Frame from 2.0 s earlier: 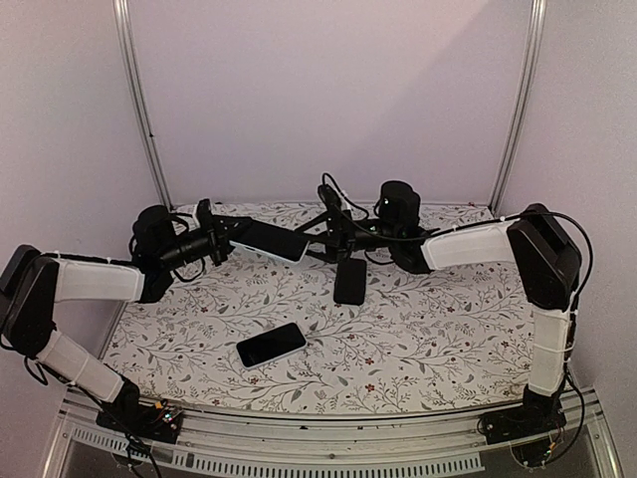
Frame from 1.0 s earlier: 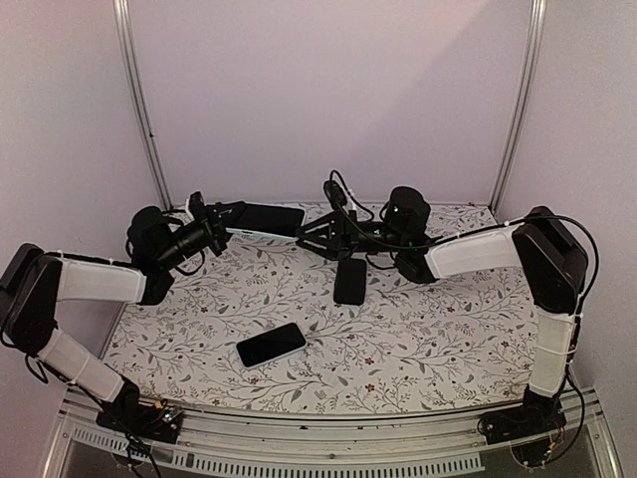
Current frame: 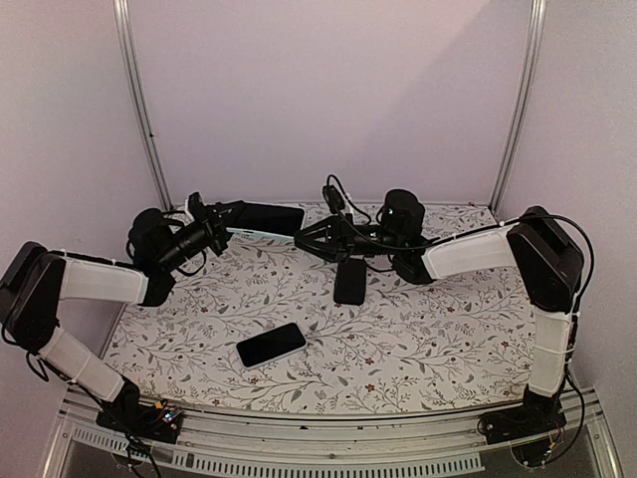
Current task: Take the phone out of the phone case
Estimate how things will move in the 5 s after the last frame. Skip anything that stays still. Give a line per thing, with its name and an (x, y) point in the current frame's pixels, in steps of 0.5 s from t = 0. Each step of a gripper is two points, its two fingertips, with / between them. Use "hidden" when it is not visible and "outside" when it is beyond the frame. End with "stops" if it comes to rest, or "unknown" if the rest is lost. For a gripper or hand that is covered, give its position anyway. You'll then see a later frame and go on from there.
black phone: (266, 220) (266, 222) (267, 223) (265, 222) (269, 218) (274, 212) (273, 207) (274, 200) (277, 194) (281, 191) (285, 185)
light blue phone case: (266, 222) (266, 224) (267, 226) (265, 225) (269, 220) (274, 214) (273, 209) (274, 202) (277, 196) (282, 192) (285, 186)
robot's left gripper: (244, 207)/(244, 204) (243, 206)/(242, 204) (245, 214)/(244, 212) (241, 215)/(240, 213) (247, 206)/(245, 204) (253, 201)/(252, 199) (253, 201)/(251, 198) (249, 197)/(248, 194) (253, 199)/(252, 196) (259, 202)/(258, 200) (263, 195)/(262, 193)
robot's right gripper: (298, 236)/(298, 243) (299, 235)/(300, 242) (304, 236)/(306, 242) (306, 235)/(308, 241) (306, 228)/(308, 235) (306, 231)/(308, 238) (305, 224)/(307, 231) (306, 217)/(307, 222) (315, 195)/(315, 199) (316, 190)/(316, 193) (319, 187)/(319, 194)

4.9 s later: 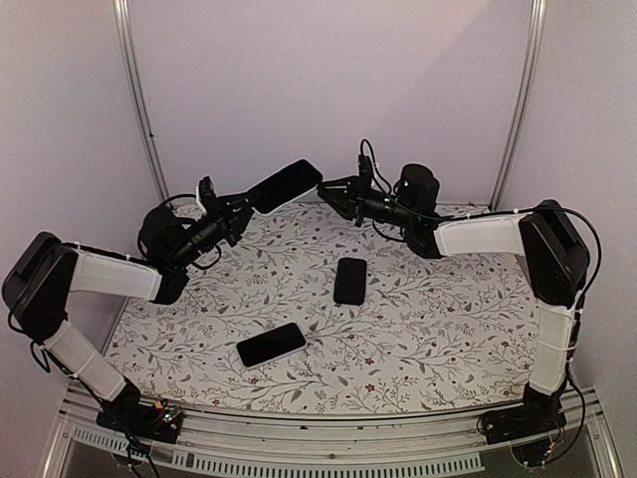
black phone: (285, 186) (287, 181) (288, 181) (293, 197) (302, 224) (309, 235) (315, 240) (317, 241) stops
light blue phone case: (285, 187) (287, 182) (288, 182) (293, 198) (302, 225) (309, 236) (315, 241) (317, 242) stops
robot's left gripper: (261, 198)/(260, 196) (265, 193)/(265, 191) (269, 200)/(268, 198) (272, 216)/(272, 214) (280, 247)/(280, 245) (282, 256)/(282, 254) (284, 257)/(284, 255) stops
robot's right gripper: (317, 189)/(318, 195) (319, 186)/(320, 195) (315, 180)/(316, 188) (313, 199)/(313, 199) (330, 269)/(334, 276) (371, 238)/(369, 250) (365, 231)/(362, 242) (364, 229)/(360, 242) (362, 230)/(358, 243) (364, 223)/(359, 236) (361, 232)/(358, 244)

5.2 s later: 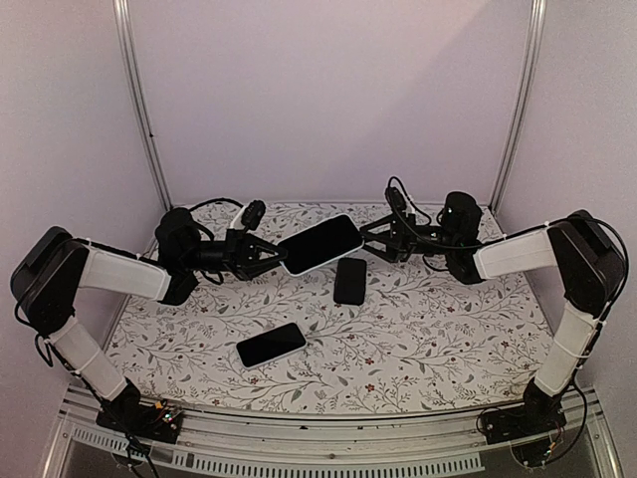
black phone: (320, 244) (318, 242) (317, 240) (316, 236) (315, 232) (314, 231) (314, 230) (313, 228) (313, 224) stops
light blue phone case: (320, 245) (318, 243) (317, 241) (316, 237) (315, 233) (314, 232) (314, 231) (313, 228) (313, 225) stops
robot's left gripper: (288, 257)/(287, 255) (288, 256)/(287, 254) (287, 253)/(287, 251) (289, 246)/(289, 244) (285, 244)/(285, 242) (284, 246)/(283, 244) (284, 245)/(283, 243) (283, 243)/(282, 241) (284, 242)/(283, 240) stops
robot's right gripper: (360, 233)/(358, 245) (358, 233)/(358, 242) (355, 228)/(355, 234) (336, 246)/(336, 252) (356, 235)/(356, 245) (357, 224)/(357, 234) (355, 225)/(354, 236) stops

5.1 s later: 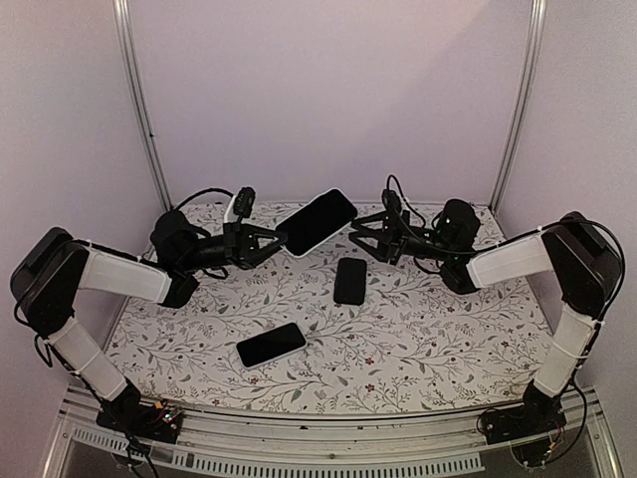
black phone: (316, 222) (316, 223) (317, 224) (323, 230) (324, 225) (320, 209) (314, 212) (309, 217) (305, 214) stops
light blue phone case: (316, 223) (316, 224) (317, 225) (323, 231) (324, 226) (320, 210) (314, 213) (309, 218) (305, 215) stops
robot's left gripper: (289, 241)/(288, 240) (289, 243)/(288, 241) (291, 247)/(291, 246) (296, 252)/(296, 250) (297, 249)/(297, 248) (297, 232)/(297, 231) (298, 230)/(297, 229) (299, 235)/(299, 228) (298, 228)/(298, 227) (288, 218)/(287, 217) (293, 228)/(291, 226)
robot's right gripper: (353, 224)/(350, 237) (346, 217)/(345, 230) (348, 224)/(349, 237) (347, 225)/(345, 233) (336, 222)/(334, 231) (318, 226)/(317, 233) (315, 227)/(315, 229) (308, 242)/(308, 243) (307, 238)/(308, 240) (344, 200)/(347, 208) (343, 180)/(344, 187)

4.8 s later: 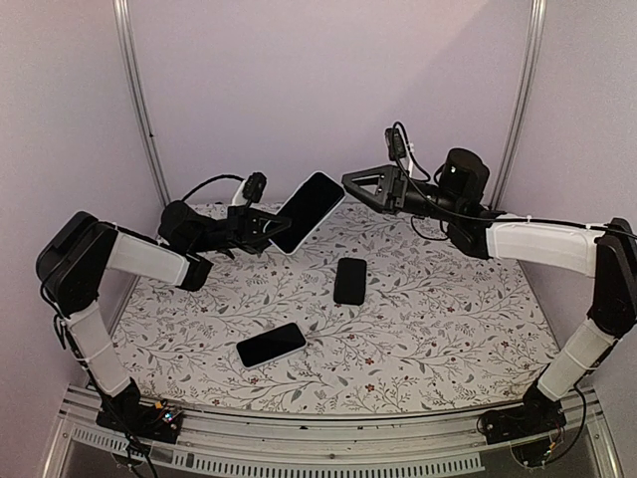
black phone: (306, 212) (307, 214) (307, 213) (307, 211) (306, 204) (307, 208) (308, 212) (305, 245) (310, 312) (310, 332) (310, 332)
light blue phone case: (306, 213) (307, 215) (307, 214) (307, 212) (306, 205) (307, 209) (308, 213) (303, 224) (308, 217) (343, 237) (399, 257)
robot's left gripper: (292, 225)/(291, 224) (293, 228)/(292, 226) (293, 226)/(292, 225) (293, 226)/(292, 225) (294, 217)/(293, 216) (297, 222)/(296, 221) (295, 225)/(294, 224) (284, 231)/(283, 220) (263, 244)/(273, 231) (265, 261)/(277, 249) (272, 287)/(290, 278)
robot's right gripper: (344, 180)/(345, 187) (345, 190)/(346, 199) (347, 198)/(346, 207) (345, 199)/(344, 209) (342, 193)/(341, 204) (333, 199)/(333, 209) (327, 204)/(327, 206) (323, 226)/(324, 227) (317, 207)/(319, 208) (358, 228)/(360, 229) (423, 246)/(425, 248)

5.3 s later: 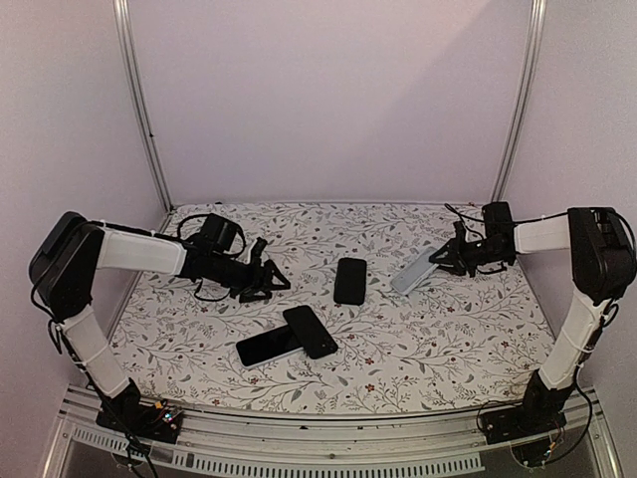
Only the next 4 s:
black phone: (310, 332) (310, 332) (310, 332) (310, 332) (311, 334) (294, 299) (244, 250) (246, 248) (245, 261)
robot's left gripper: (272, 296)/(290, 286) (273, 311)/(288, 300) (277, 315)/(289, 305) (286, 320)/(294, 312) (294, 313)/(296, 311) (277, 275)/(278, 273) (222, 235)/(223, 233) (228, 234)/(229, 232) (231, 245)/(232, 243)
robot's right gripper: (430, 259)/(435, 265) (435, 259)/(453, 274) (438, 245)/(461, 262) (429, 242)/(451, 260) (420, 242)/(442, 259) (413, 242)/(435, 258) (384, 246)/(407, 260) (368, 264)/(391, 274) (366, 272)/(389, 281)

